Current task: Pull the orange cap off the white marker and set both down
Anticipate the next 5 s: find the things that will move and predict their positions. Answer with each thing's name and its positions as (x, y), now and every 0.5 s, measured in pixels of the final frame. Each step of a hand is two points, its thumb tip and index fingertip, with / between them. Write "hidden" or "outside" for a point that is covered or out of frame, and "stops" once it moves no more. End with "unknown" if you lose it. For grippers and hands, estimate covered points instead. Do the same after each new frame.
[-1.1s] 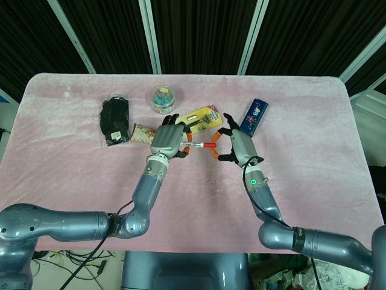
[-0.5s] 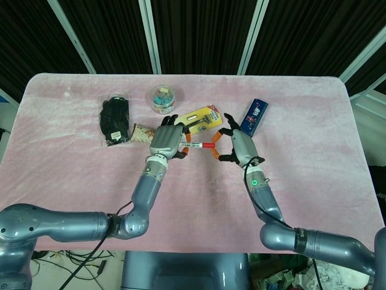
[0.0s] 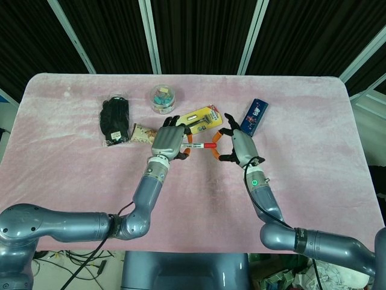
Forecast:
white marker: (192, 146) (192, 146) (192, 146) (191, 146) (182, 144) (166, 145) (151, 159) (158, 169) stops
orange-red marker cap: (210, 146) (210, 147) (210, 146) (212, 145) (228, 144) (244, 148) (236, 167) (230, 173) stops
left robot hand: (188, 149)/(191, 143) (188, 149)/(190, 143) (188, 149)/(190, 143) (187, 149)/(190, 143) (178, 147)/(180, 141) (162, 148)/(164, 142) (147, 162)/(149, 153) (151, 175)/(154, 149) (140, 167)/(146, 132) (97, 172)/(102, 134) (55, 193)/(53, 153)
right robot hand: (213, 149)/(213, 143) (212, 150)/(212, 144) (211, 149)/(212, 143) (214, 148)/(215, 143) (229, 147)/(231, 141) (245, 151)/(247, 145) (236, 171)/(239, 160) (233, 180)/(242, 144) (276, 163)/(292, 127) (329, 173)/(349, 134) (341, 201)/(361, 159)

